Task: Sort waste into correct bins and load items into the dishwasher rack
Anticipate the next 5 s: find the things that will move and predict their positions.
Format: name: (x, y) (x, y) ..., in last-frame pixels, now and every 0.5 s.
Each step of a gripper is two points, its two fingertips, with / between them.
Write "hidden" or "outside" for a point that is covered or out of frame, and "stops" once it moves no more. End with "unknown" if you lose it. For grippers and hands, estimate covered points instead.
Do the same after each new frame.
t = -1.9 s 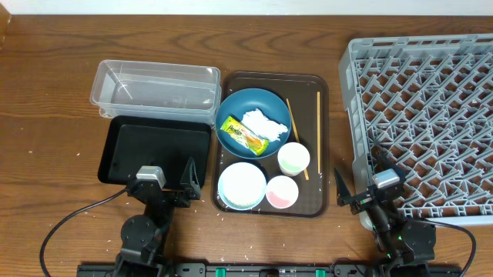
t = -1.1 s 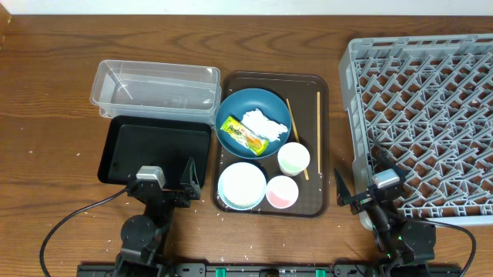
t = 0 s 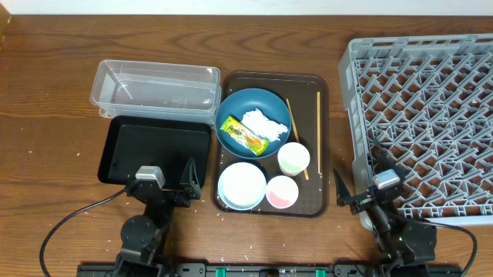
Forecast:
pink cup: (282, 192) (282, 192) (282, 192) (282, 193) (280, 196) (265, 165) (254, 139) (289, 139) (348, 142) (408, 146) (409, 175)
robot's left gripper: (158, 155)/(195, 158) (164, 149)/(202, 154) (207, 126)/(240, 132) (256, 181)/(279, 192) (275, 190)/(277, 191) (252, 167)/(252, 167) (233, 133)/(233, 133) (235, 138)/(235, 138) (230, 137)/(237, 135) (216, 140)/(231, 135) (215, 140)/(231, 135)
robot's right gripper: (334, 168)/(374, 152) (339, 171)/(379, 155) (327, 150)/(363, 140) (325, 148)/(359, 141) (326, 147)/(360, 142) (325, 146)/(357, 140) (296, 150)/(308, 120) (256, 156)/(261, 130) (284, 144)/(293, 128) (402, 153)/(423, 165) (400, 164)/(428, 186)

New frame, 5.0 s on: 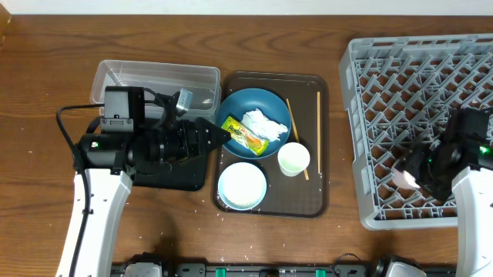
pale green cup: (293, 159) (293, 159) (293, 163) (292, 167) (269, 141) (254, 135) (247, 137) (344, 134) (449, 146) (461, 172) (454, 175)
robot's left gripper: (215, 140)/(231, 135) (235, 142)/(258, 146) (265, 145)/(289, 156) (282, 161)/(284, 162) (256, 135)/(257, 135) (238, 130)/(238, 130) (238, 134)/(238, 134) (238, 128)/(239, 134) (237, 127)/(240, 132) stops
robot's right gripper: (400, 164)/(428, 186) (383, 129)/(412, 150) (363, 131)/(390, 143) (359, 133)/(386, 145) (350, 129)/(380, 135) (273, 165)/(285, 126) (252, 159)/(259, 131) (312, 138)/(329, 126) (452, 153)/(471, 173) (451, 157)/(472, 188) (426, 130)/(449, 158)

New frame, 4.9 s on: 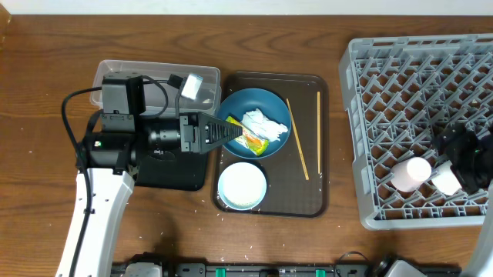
light blue bowl: (242, 186) (242, 186) (242, 185) (237, 180) (224, 170) (205, 155) (187, 140) (181, 138) (177, 140) (178, 146) (196, 158)
white rice: (243, 185) (243, 185) (243, 185) hidden hidden hidden (167, 164) (167, 162) stops
robot's left gripper: (236, 127)/(240, 132) (242, 170)/(265, 177) (264, 187)/(278, 196) (264, 195)/(264, 196) (237, 155)/(237, 155) (197, 131)/(197, 131) (181, 123)/(180, 122) (181, 123)/(181, 123) (174, 127)/(174, 127) (177, 137)/(177, 137) (204, 153)/(205, 153)
robot's right gripper: (434, 139)/(457, 170) (373, 129)/(402, 141) (379, 134)/(410, 151) stops

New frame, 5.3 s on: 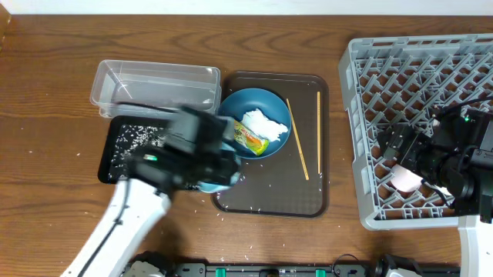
light blue bowl: (215, 168) (225, 174) (234, 179) (238, 182) stops
crumpled white napkin: (263, 125) hidden hidden hidden hidden hidden hidden (190, 98) stops
robot's left gripper: (244, 167)/(245, 168) (262, 182)/(265, 183) (267, 159)/(289, 166) (258, 118)/(280, 129) (269, 127)/(271, 128) (249, 83)/(250, 83) (181, 69)/(207, 71) (237, 110)/(263, 116) (241, 131)/(265, 122) (255, 134)/(255, 134) (211, 81)/(211, 81)

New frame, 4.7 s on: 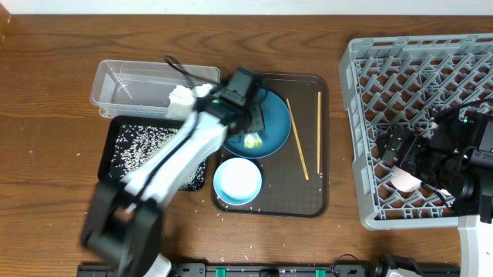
yellow snack wrapper: (249, 126) hidden hidden (176, 94) stops
robot's left gripper: (253, 120)/(254, 120) (182, 81)/(199, 76) (197, 94)/(225, 97) (229, 121)/(258, 133) (189, 129)/(231, 146) (149, 121)/(196, 128) (132, 144)/(174, 145) (148, 157)/(184, 158) stops
robot's right gripper: (378, 139)/(410, 157) (377, 140)/(410, 158) (377, 140)/(410, 158) (375, 142)/(410, 159) (375, 142)/(410, 159) (375, 142)/(410, 159) (374, 142)/(409, 159) (374, 142)/(409, 159) (374, 142)/(409, 159) (373, 141)/(408, 157) (284, 139)/(314, 130)

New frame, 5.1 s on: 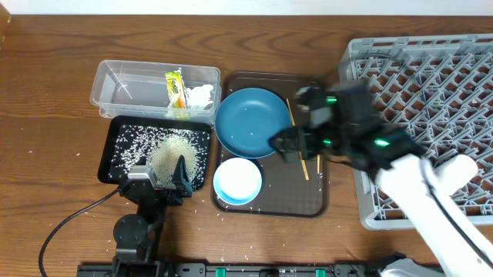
light blue bowl: (238, 182) (238, 182) (236, 189) (236, 189) (236, 189) (236, 189) (236, 189) (236, 189) (236, 189) (251, 176) (325, 115)
dark blue plate: (253, 123) (253, 123) (259, 127) (367, 75) (442, 67) (442, 81) (408, 91) (401, 95) (395, 99) stops
robot's right gripper: (268, 140)/(299, 130) (281, 122)/(300, 126) (298, 129)/(298, 129) (414, 89)/(414, 89) outside (475, 72)/(475, 72) (426, 71)/(458, 58) (331, 90)/(357, 67) (258, 149)/(281, 139) (256, 181)/(262, 180) (314, 127)/(314, 127)

